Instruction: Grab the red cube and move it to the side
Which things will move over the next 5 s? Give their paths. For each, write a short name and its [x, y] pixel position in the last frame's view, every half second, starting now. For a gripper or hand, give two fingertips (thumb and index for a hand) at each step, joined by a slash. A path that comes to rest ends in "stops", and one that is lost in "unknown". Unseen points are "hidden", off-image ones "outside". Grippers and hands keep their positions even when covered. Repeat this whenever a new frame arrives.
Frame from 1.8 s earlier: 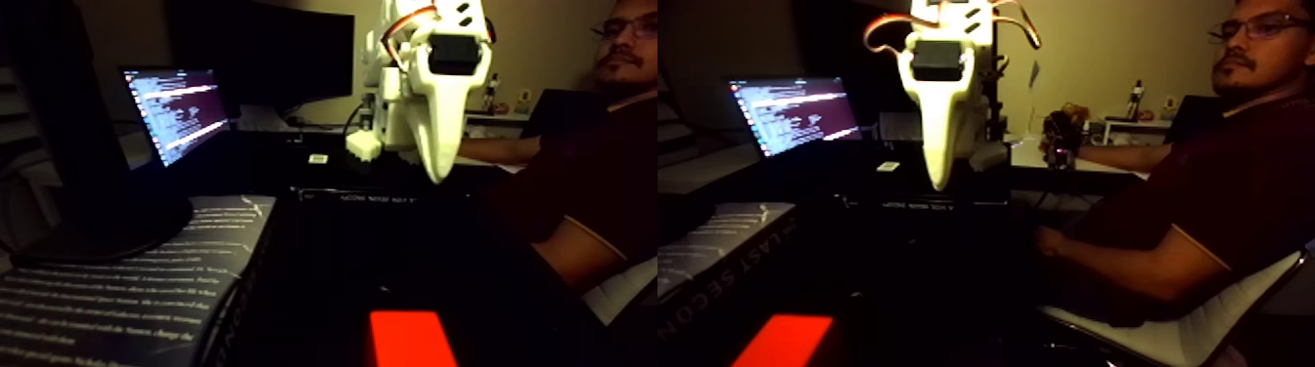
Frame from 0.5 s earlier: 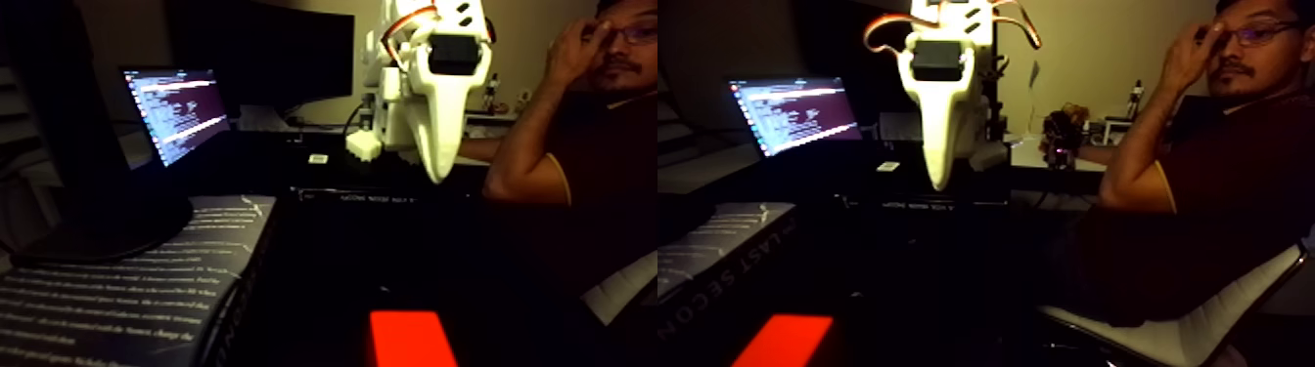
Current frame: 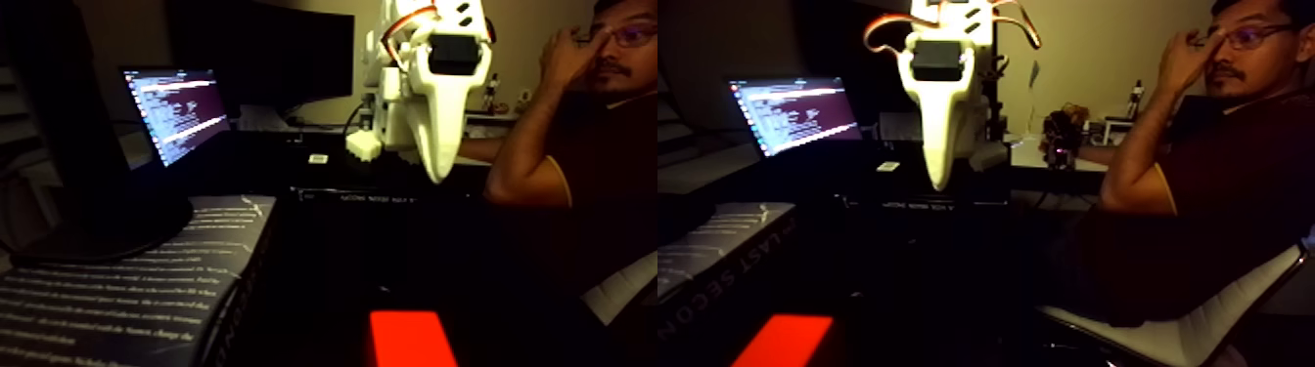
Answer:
white robot gripper: [438, 180]/[431, 172] [438, 180]/[431, 172] [438, 180]/[431, 172] [438, 180]/[431, 172] [439, 173]/[431, 166] [461, 168]/[449, 163] [461, 191]/[437, 178] [517, 258]/[414, 200] [608, 325]/[420, 216] [610, 346]/[434, 222] [569, 354]/[435, 227]
person's left hand: [600, 45]/[612, 29] [460, 111]/[448, 105] [444, 139]/[433, 131] [438, 150]/[427, 141] [438, 139]/[427, 130] outside outside outside outside outside outside

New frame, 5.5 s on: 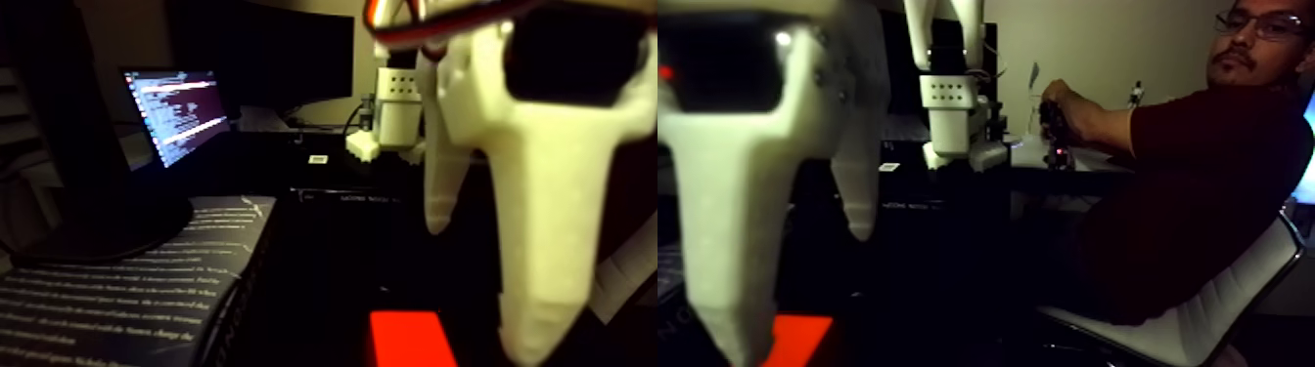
red cube: [413, 349] [413, 349] [413, 349] [413, 349] [413, 349] [413, 349] [413, 349] [413, 349] [417, 340] [410, 285] [381, 167]
white robot gripper: [528, 363]/[436, 232] [487, 365]/[418, 242] [488, 365]/[415, 274] [482, 365]/[417, 306] [458, 365]/[409, 316] [447, 365]/[405, 321] [459, 365]/[413, 338] [440, 365]/[413, 355] [426, 365]/[413, 347] [409, 319]/[404, 290] [379, 199]/[381, 179]

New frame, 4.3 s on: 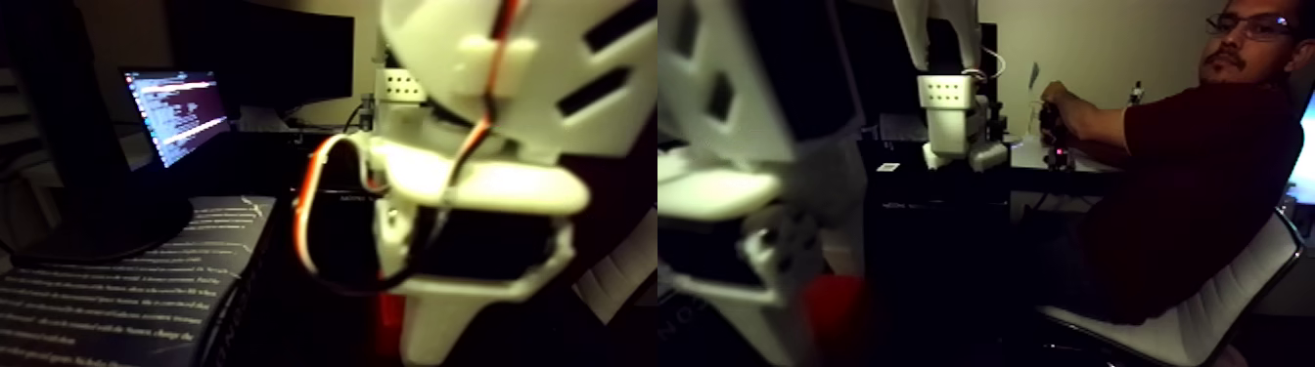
red cube: [421, 332] [393, 214] [364, 96] [300, 48] [237, 155] [218, 190] [200, 208] [185, 221] stops
white robot gripper: [421, 365]/[413, 334] [391, 247]/[390, 223] [361, 127]/[367, 112] [293, 75]/[310, 66] [219, 187]/[249, 171] [196, 223]/[231, 203] [171, 237]/[217, 213] [156, 246]/[216, 210] [186, 247]/[239, 198] [312, 194]/[317, 159] [466, 119]/[411, 111]

